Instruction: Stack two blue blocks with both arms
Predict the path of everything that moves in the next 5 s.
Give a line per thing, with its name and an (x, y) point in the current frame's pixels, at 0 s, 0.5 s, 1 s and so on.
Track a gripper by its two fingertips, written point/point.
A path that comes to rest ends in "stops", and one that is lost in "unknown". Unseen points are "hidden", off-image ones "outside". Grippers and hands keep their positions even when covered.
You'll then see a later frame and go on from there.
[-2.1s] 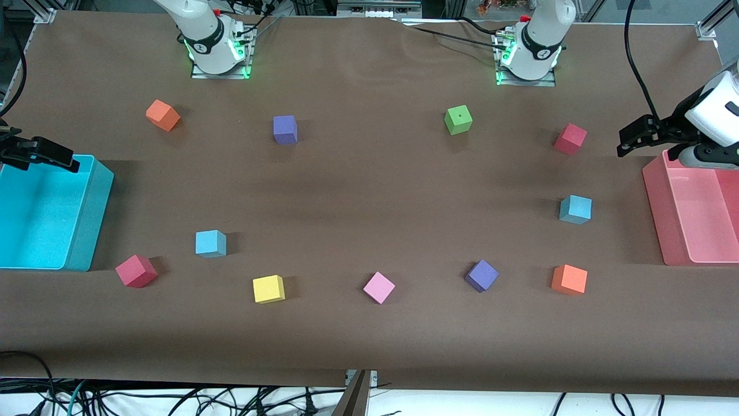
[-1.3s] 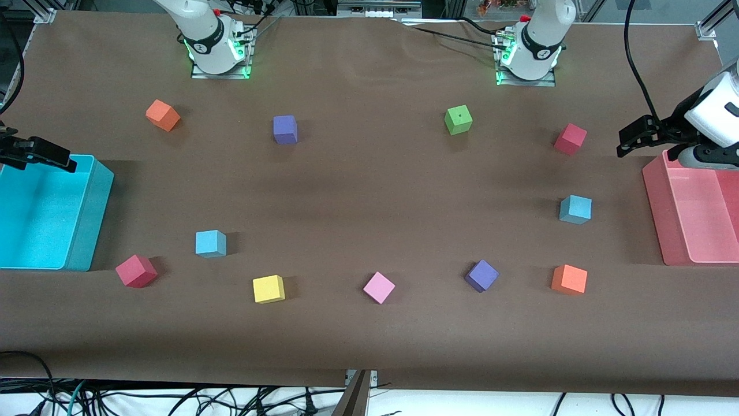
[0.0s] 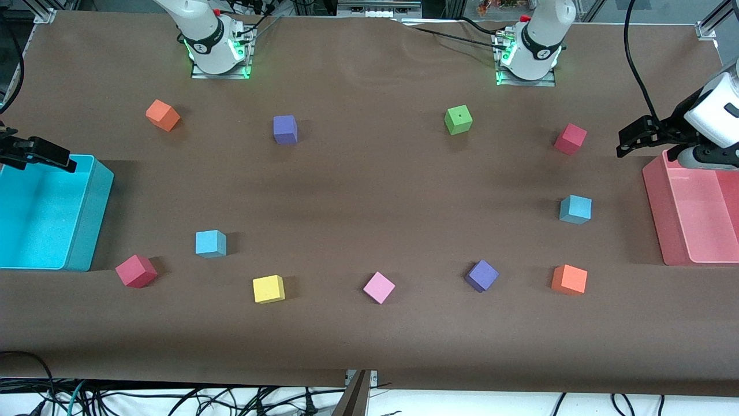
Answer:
light blue block: (210, 244) (210, 244) (210, 244) (210, 244) (210, 244) (210, 244) (210, 244) (210, 244) (215, 243) (233, 234) (304, 222)
robot's right gripper: (27, 165)/(73, 168) (27, 165)/(73, 168) (27, 165)/(73, 168) (34, 169)/(79, 172) (112, 213)/(152, 210) (158, 237)/(194, 233) (181, 251)/(213, 248) (190, 253)/(221, 250) (202, 251)/(221, 249) (215, 245)/(233, 242) (294, 226)/(313, 225)

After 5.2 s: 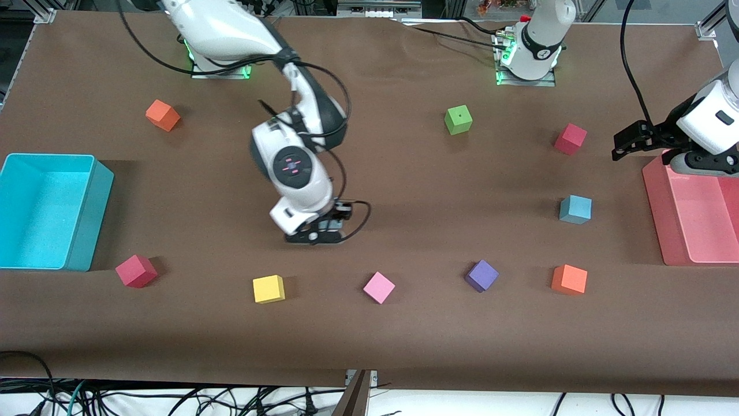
light blue block: (330, 218) (374, 201) hidden hidden (388, 190) stops
robot's left gripper: (615, 156)/(661, 159) (615, 156)/(661, 159) (615, 156)/(661, 159) (615, 156)/(661, 159) (615, 156)/(661, 159) (612, 157)/(658, 160) (600, 181)/(641, 186) (582, 197)/(617, 205) (563, 198)/(593, 207) (563, 203)/(592, 211) (567, 205)/(597, 214)
robot's right gripper: (320, 220)/(339, 220) (364, 203)/(381, 205) (378, 194)/(395, 195) (371, 194)/(401, 195) (334, 219)/(364, 202) (319, 240)/(339, 212) (332, 241)/(344, 212) (341, 236)/(348, 206) (350, 233)/(355, 203) (356, 223)/(359, 194) (367, 217)/(370, 187)

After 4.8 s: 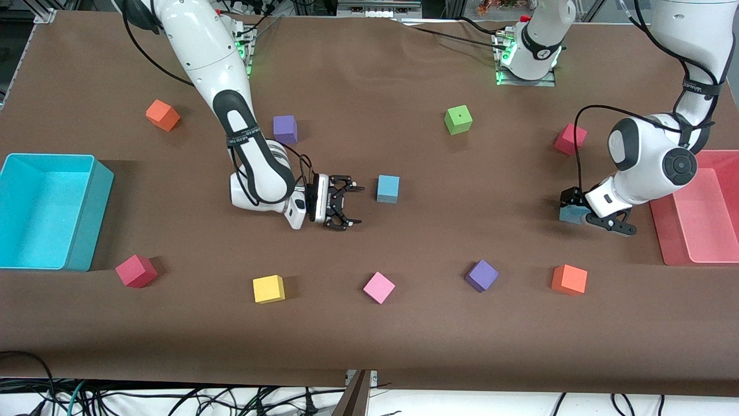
light blue block: (575, 209) (575, 209) (575, 209) (578, 201) (582, 193) (507, 187) hidden hidden hidden hidden hidden
robot's left gripper: (563, 204)/(593, 213) (566, 205)/(595, 213) (567, 207)/(584, 212) (570, 198)/(587, 203) (574, 190)/(593, 195) (503, 185)/(524, 191) (426, 192)/(447, 195) (387, 194)/(407, 198) (378, 184)/(397, 188) (378, 179)/(396, 183) (374, 177)/(403, 183)

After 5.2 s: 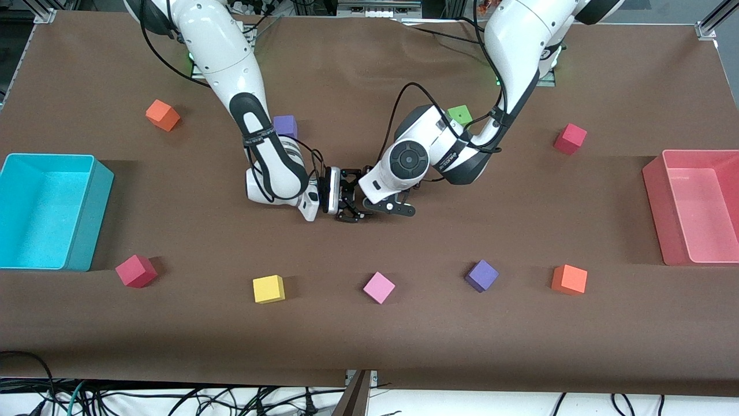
robot's left gripper: (373, 177)/(404, 183) (376, 168)/(408, 174) (420, 158)/(459, 161) (491, 145)/(535, 146) (577, 138)/(621, 142) (580, 136)/(625, 139) (586, 133)/(631, 136) (597, 136)/(642, 137) stops
robot's right gripper: (372, 212)/(373, 183) (369, 215)/(370, 186) (351, 221)/(350, 192) (330, 227)/(332, 196) (298, 251)/(310, 218) (261, 271)/(283, 240) (167, 292)/(199, 264) (87, 273)/(127, 254) (62, 220)/(108, 211) (28, 173)/(76, 168) (35, 154)/(81, 157)

